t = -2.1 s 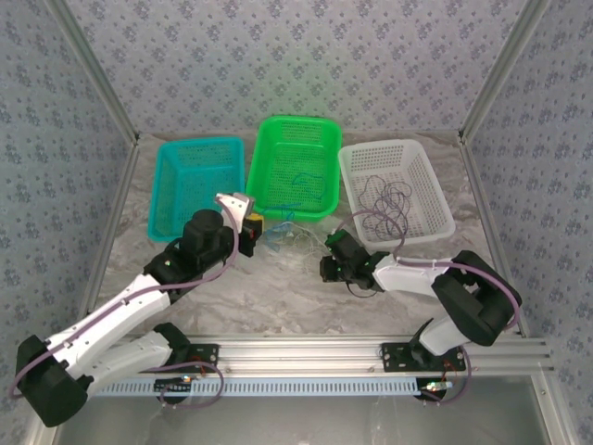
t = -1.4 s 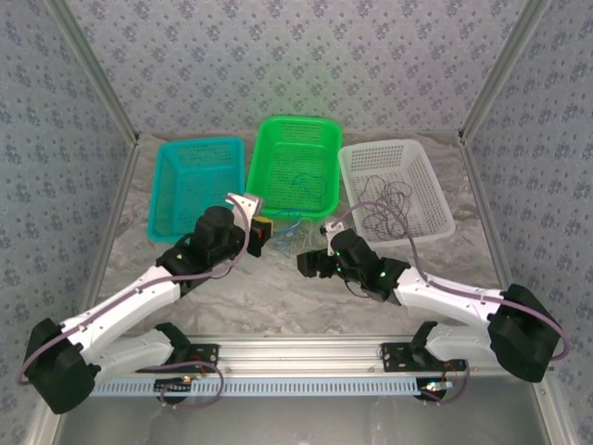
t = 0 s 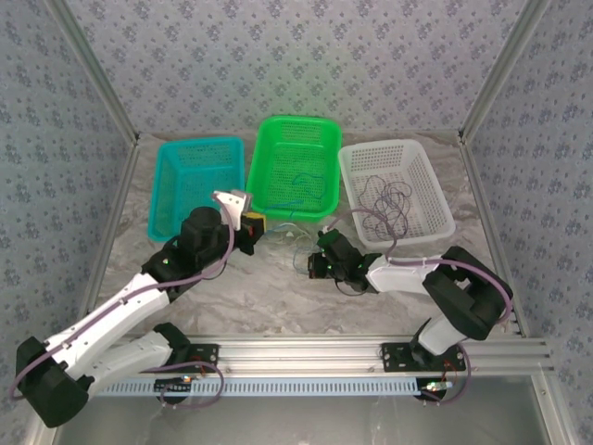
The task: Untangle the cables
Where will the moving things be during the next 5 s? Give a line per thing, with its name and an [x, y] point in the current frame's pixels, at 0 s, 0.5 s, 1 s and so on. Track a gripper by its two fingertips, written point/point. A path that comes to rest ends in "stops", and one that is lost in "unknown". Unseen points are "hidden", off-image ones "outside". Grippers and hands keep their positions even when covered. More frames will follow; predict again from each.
blue cable: [281, 214] [283, 227] [284, 232] [282, 231] [273, 216] [274, 212] [281, 215] [289, 210] [287, 198] [285, 186] [288, 179]
blue cable: [305, 254] [305, 251] [305, 250] [307, 250] [316, 251] [320, 251] stops
white cable: [298, 246] [299, 249] [299, 250] [299, 253] [299, 256] stops
robot's left gripper: [264, 218]/[264, 218] [263, 226]/[263, 226] [268, 230]/[268, 230] [261, 227]/[261, 227] [248, 216]/[248, 216] [251, 218]/[251, 218] [261, 218]/[261, 218] [270, 213]/[270, 213] [266, 207]/[266, 207] [267, 197]/[267, 197] [265, 178]/[265, 178]
robot's right gripper: [311, 263]/[312, 263] [301, 256]/[322, 250] [299, 251]/[322, 239] [308, 247]/[309, 246] [305, 266]/[314, 264] [300, 236]/[324, 231] [288, 218]/[306, 219] [283, 207]/[288, 208] [267, 224]/[268, 225] [250, 226]/[253, 235] [320, 197]/[334, 212]

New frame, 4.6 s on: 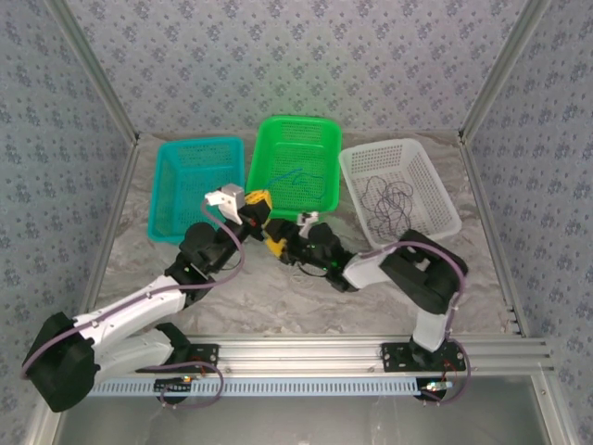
blue cable: [284, 184] [289, 178] [293, 172] [297, 170] [302, 170] [307, 171] stops
blue cable: [321, 249] [321, 249] [321, 249] [321, 249] [321, 249] [321, 249] [321, 249] [321, 249] [322, 257] [324, 265] [326, 264]
white cable: [299, 260] [299, 260] [299, 260] [299, 260] [299, 260] [299, 260] [299, 260] [299, 260] [300, 257] [301, 254] [296, 232]
white cable: hidden hidden [309, 241] [309, 241] [309, 241] [309, 241] [309, 241] [311, 243] [314, 248] [316, 253] [317, 257]
robot's left gripper: [267, 193]/[267, 193] [271, 175]/[271, 175] [282, 156]/[283, 156] [278, 169]/[300, 164] [269, 188]/[295, 193] [288, 243]/[306, 257] [297, 262]/[312, 277] [304, 262]/[304, 262] [304, 242]/[304, 242] [304, 236]/[304, 236] [291, 217]/[291, 217]
robot's right gripper: [262, 225]/[268, 240] [327, 200]/[345, 213] [346, 220]/[373, 227] [365, 233]/[389, 235] [338, 249]/[358, 244] [326, 250]/[344, 245] [337, 251]/[356, 246] [344, 248]/[364, 245] [329, 252]/[356, 244] [308, 243]/[335, 235] [303, 236]/[328, 233]

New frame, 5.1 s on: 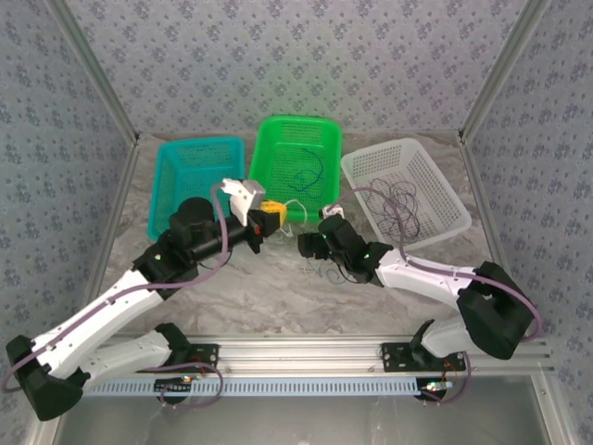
blue cable: [327, 264] [327, 264] [327, 264] [327, 264] [327, 264] [327, 264] [327, 264] [325, 260] [321, 252] [316, 246] [310, 247]
white cable: [294, 225] [285, 179] [219, 171] [220, 196] [221, 221] stops
white cable: [317, 258] [320, 257] [320, 257] [320, 257] [320, 257] [320, 257] [320, 257] [319, 254] [317, 248] [315, 243] [315, 243]
robot's left gripper: [285, 209]/[285, 209] [256, 169]/[256, 169] [210, 156]/[210, 156] [192, 184]/[196, 183] [194, 201]/[222, 194] [210, 207]/[242, 207] [209, 208]/[241, 208] [208, 207]/[240, 208] [236, 205]/[266, 214] [290, 210]/[309, 228] [310, 204]/[326, 225]
robot's right gripper: [304, 238]/[329, 235] [309, 250]/[334, 247] [311, 251]/[337, 249] [317, 254]/[344, 251] [324, 251]/[349, 249] [320, 239]/[338, 238] [324, 241]/[331, 240] [332, 232]/[332, 232] [335, 217]/[335, 217] [325, 219]/[326, 218] [319, 220]/[320, 220]

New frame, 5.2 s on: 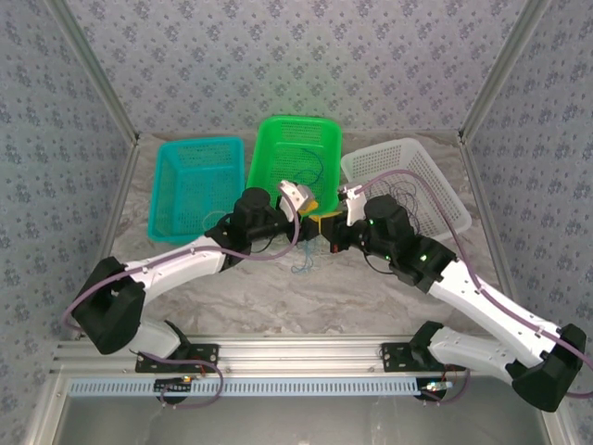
blue cable: [307, 248] [309, 239] [308, 239] [305, 238] [299, 236] [294, 234] [297, 235] [297, 232] [288, 217] [280, 206] [283, 219]
white cable: [315, 244] [314, 244] [314, 243] [313, 242] [313, 241] [313, 240] [317, 241] [321, 242] [325, 246] [329, 250] [329, 250]
robot's left gripper: [317, 206]/[326, 218] [323, 210]/[323, 210] [319, 207]/[319, 207] [321, 211]/[321, 211] [322, 210]/[322, 210] [307, 204]/[307, 204] [293, 199]/[293, 199] [291, 195]/[291, 195] [265, 169]/[265, 169] [278, 163]/[278, 163] [287, 171]/[287, 171]
robot's right gripper: [319, 220]/[320, 220] [332, 224]/[355, 219] [336, 231]/[359, 227] [326, 229]/[349, 218] [317, 229]/[327, 219] [326, 228]/[327, 228] [330, 236]/[331, 236] [330, 239]/[330, 238] [350, 257]/[352, 256] [337, 258]/[359, 248] [326, 240]/[349, 224]

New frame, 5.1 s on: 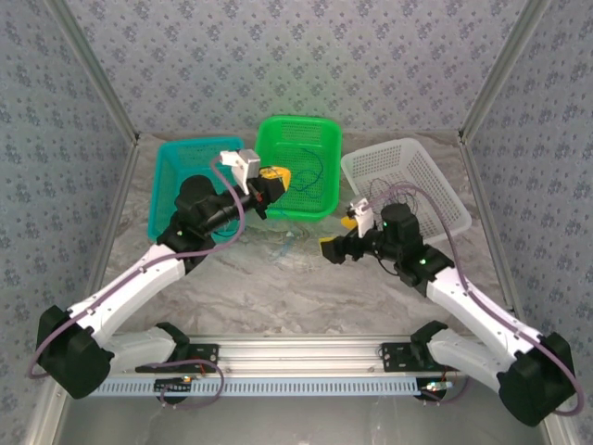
blue cable: [284, 222] [291, 230] [288, 242] [288, 264] [296, 256] [302, 241] [302, 197] [304, 184] [308, 190] stops
robot's left gripper: [289, 173]/[289, 173] [295, 180]/[295, 180] [296, 180]/[296, 180] [278, 167]/[278, 167] [245, 157]/[245, 157] [228, 142]/[228, 142] [208, 146]/[237, 140] [206, 172]/[235, 167] [207, 190]/[236, 185] [227, 196]/[256, 196] [245, 216]/[273, 223]
robot's right gripper: [319, 241]/[341, 223] [294, 237]/[309, 212] [285, 226]/[287, 221] [284, 231]/[284, 230] [283, 234]/[283, 233] [295, 226]/[296, 225] [301, 156]/[302, 156] [309, 138]/[309, 138] [308, 164]/[330, 155] [312, 172]/[336, 162] [325, 232]/[344, 229]

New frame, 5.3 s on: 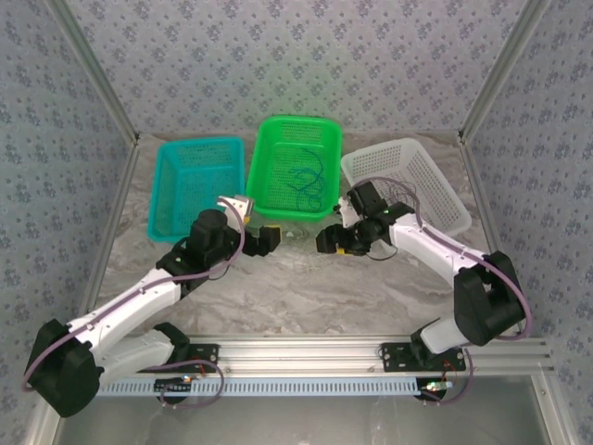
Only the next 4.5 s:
white cable: [329, 250] [329, 250] [329, 250] [320, 250] [312, 241] [304, 239] [303, 241] [309, 240] [312, 246] [300, 244]
robot's left gripper: [250, 219]/[278, 227] [251, 220]/[279, 230] [250, 220]/[278, 230] [254, 220]/[281, 230] [272, 226]/[296, 242] [288, 225]/[310, 242] [298, 225]/[301, 226] [294, 220]/[294, 220] [296, 221]/[296, 221] [301, 216]/[302, 216]
robot's right gripper: [319, 249]/[337, 251] [313, 254]/[332, 261] [318, 255]/[327, 259] [317, 246]/[317, 246] [318, 229]/[319, 229] [308, 230]/[309, 230] [304, 240]/[304, 239] [320, 240]/[321, 239] [319, 252]/[338, 244] [301, 264]/[324, 246]

